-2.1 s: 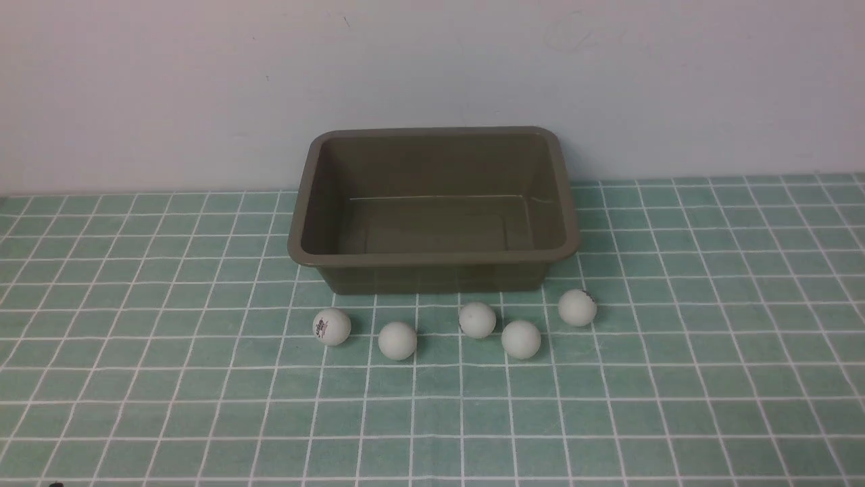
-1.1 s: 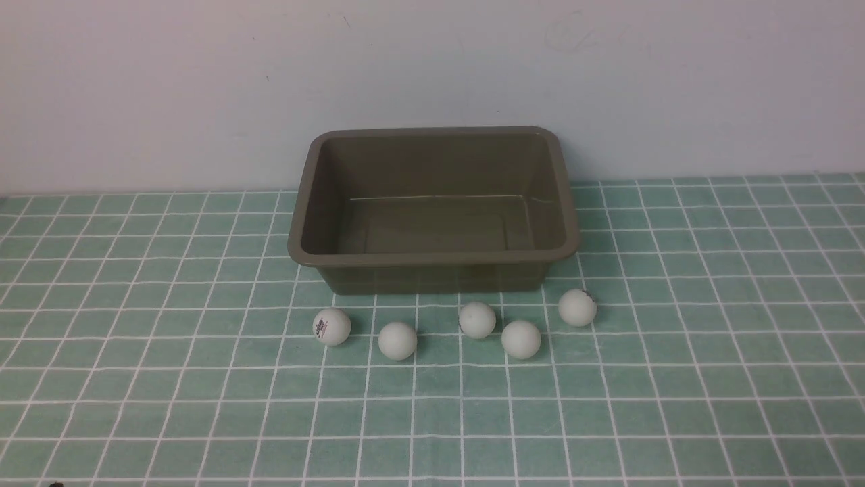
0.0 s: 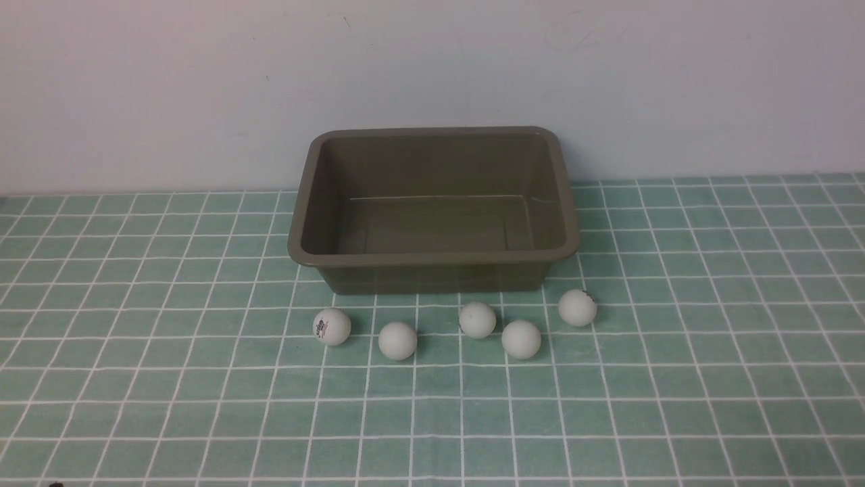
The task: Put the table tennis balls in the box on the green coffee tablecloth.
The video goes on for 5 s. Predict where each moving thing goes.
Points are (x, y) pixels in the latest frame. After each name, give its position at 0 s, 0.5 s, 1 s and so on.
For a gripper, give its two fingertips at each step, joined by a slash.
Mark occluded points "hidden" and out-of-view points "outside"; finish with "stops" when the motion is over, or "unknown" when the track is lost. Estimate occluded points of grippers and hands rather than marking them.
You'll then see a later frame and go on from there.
robot's left gripper: outside outside outside outside (44, 470)/(91, 453) (59, 446)/(93, 429) (125, 408)/(184, 431) (89, 331)/(148, 360) (87, 324)/(147, 352) stops
robot's right gripper: outside outside outside outside outside outside outside (799, 440)/(838, 403) (705, 311)/(734, 289) (633, 291)/(658, 278) (579, 292)/(606, 278)

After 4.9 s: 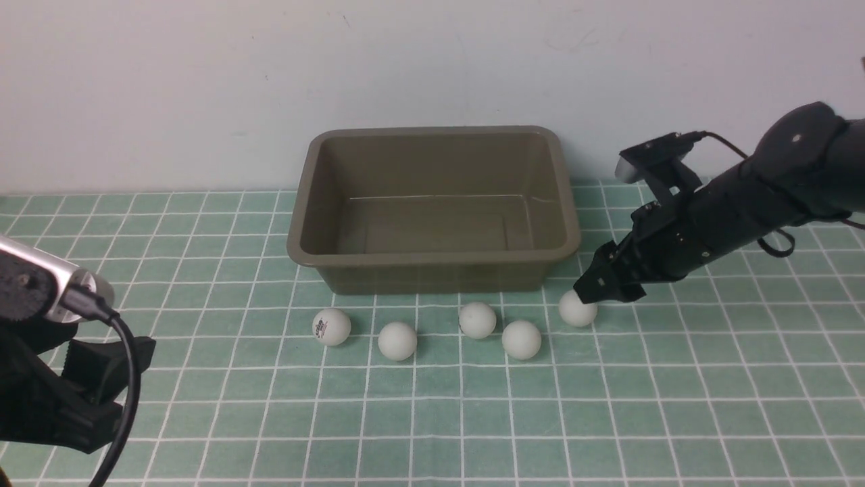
white table tennis ball: (577, 308) (577, 308) hidden hidden hidden (543, 184) (451, 214) (373, 238) (357, 239) stops
robot's right gripper: (582, 292)/(609, 277) (561, 305)/(586, 289) (557, 316)/(582, 299) (584, 306)/(605, 290) (568, 203)/(591, 192) (531, 188)/(552, 181) (565, 165)/(602, 148) (596, 97)/(619, 88) (644, 3)/outside (660, 132)/(678, 124) (580, 282)/(596, 271)

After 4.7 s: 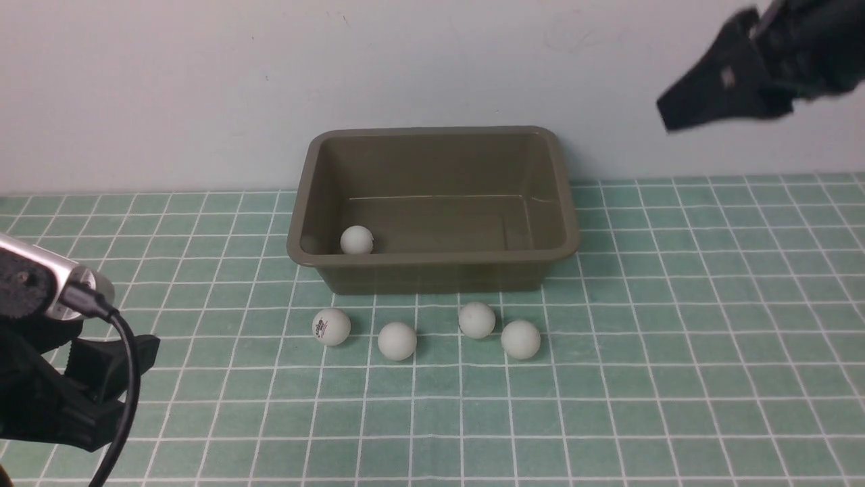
white table tennis ball: (520, 340) (520, 340) (520, 340) (520, 339) (522, 335) (524, 315) (511, 254) (501, 202) (523, 246) (522, 241) (515, 221)
robot's right gripper: (619, 234)/(635, 226) (543, 301)/(561, 288) (514, 332)/(543, 312) (504, 337)/(533, 318) (511, 355)/(539, 337) (525, 339)/(548, 321) (502, 204)/(529, 186) (502, 213)/(528, 200) (539, 118)/(584, 99) outside (688, 133)/(749, 103)

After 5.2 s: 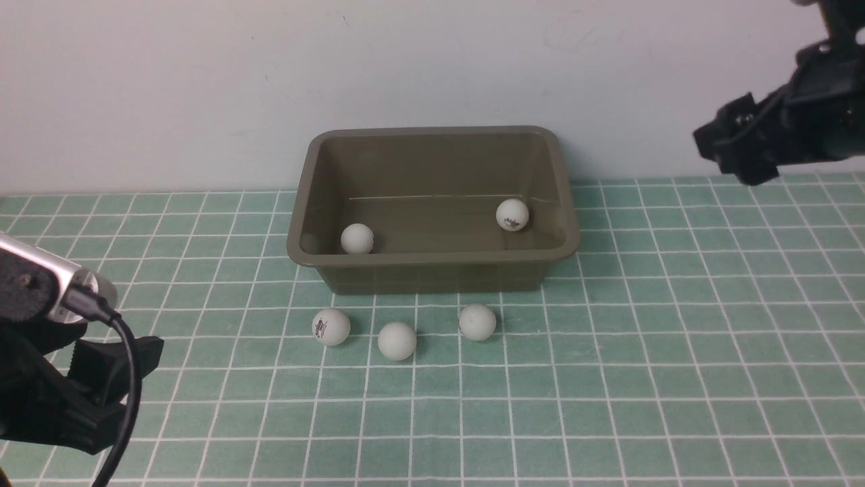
white table tennis ball with logo: (331, 327) (331, 327) (331, 327) hidden hidden hidden (383, 269) (373, 252) (396, 238) (458, 230) (476, 223)
robot's left gripper: (94, 320)/(154, 348) (116, 321)/(172, 346) (183, 304)/(228, 318) (258, 299)/(299, 315) (305, 315)/(345, 338) (327, 309)/(351, 320) (382, 258)/(402, 273) (352, 186)/(375, 204) (341, 158)/(376, 176) (316, 267)/(352, 286) (367, 329)/(406, 351)
robot's right gripper: (755, 131)/(827, 101) (825, 143)/outside (810, 164)/outside (802, 165)/outside (800, 152)/outside stops

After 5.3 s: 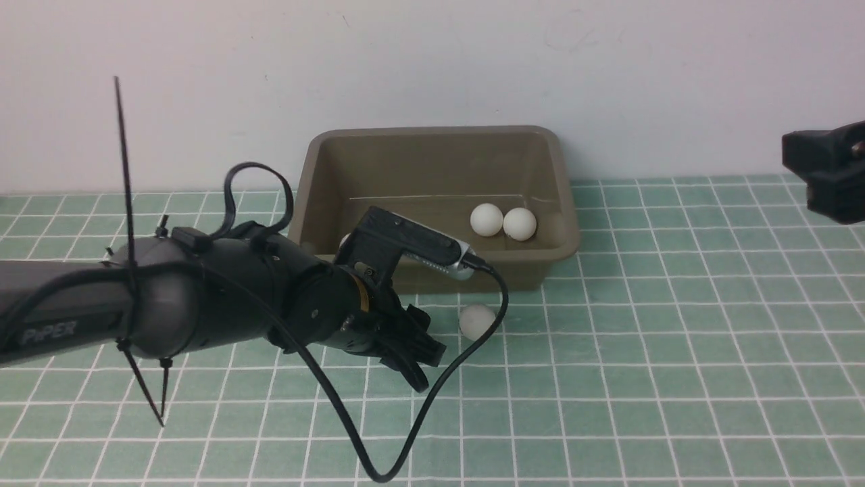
white table tennis ball: hidden (356, 241) hidden hidden hidden (443, 214) (467, 214) (469, 214) (464, 214) stops
white table tennis ball with logo: (487, 219) (483, 224) (476, 228) stops
white table tennis ball: hidden hidden (416, 183) hidden hidden hidden hidden (458, 263) (449, 262) (455, 262) (465, 262)
white table tennis ball: (477, 322) (477, 322) (477, 322) (477, 322) (477, 322) (477, 322) (477, 322) (477, 322) hidden (462, 311) (456, 308)
robot's left gripper: (376, 324)/(413, 343) (398, 341)/(426, 357) (424, 209)/(454, 227) (357, 180)/(402, 204) (317, 134)/(372, 161) (291, 225)/(345, 257) (286, 217)/(340, 252) (219, 169)/(280, 210) (200, 174)/(261, 216) (190, 192)/(251, 234) (186, 189)/(247, 232)
robot's right gripper: (800, 148)/outside (800, 149)/outside (800, 148)/outside (799, 147)/outside (611, 221)/(663, 190) (501, 276)/(544, 254) (472, 297)/(514, 286) (446, 315)/(487, 303) (445, 325)/(485, 312) (448, 325)/(490, 309) (450, 329)/(486, 315)

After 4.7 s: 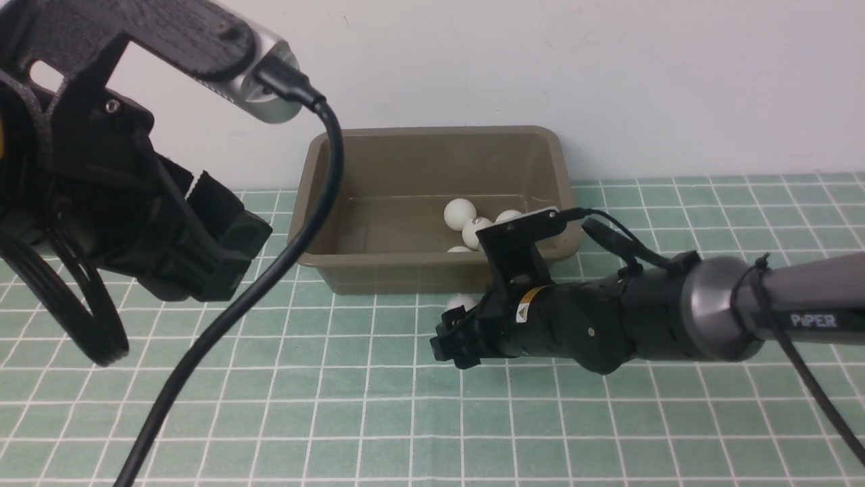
robot's left gripper: (190, 192)/(251, 234) (184, 187)/(245, 230) (180, 184)/(241, 227) (306, 284)/(358, 315) (417, 289)/(464, 305) (433, 310)/(478, 313) (457, 341)/(501, 349) (450, 312)/(491, 323) (454, 311)/(494, 322) (461, 305)/(496, 314) (463, 297)/(497, 307)
robot's right gripper: (448, 330)/(489, 314) (452, 332)/(486, 320) (472, 279)/(509, 260) (556, 140)/(604, 108) (600, 120)/(652, 84) (604, 112)/(656, 74) (612, 102)/(663, 59) (610, 97)/(662, 54) (607, 90)/(660, 46) (606, 84)/(659, 40) (604, 79)/(657, 34)

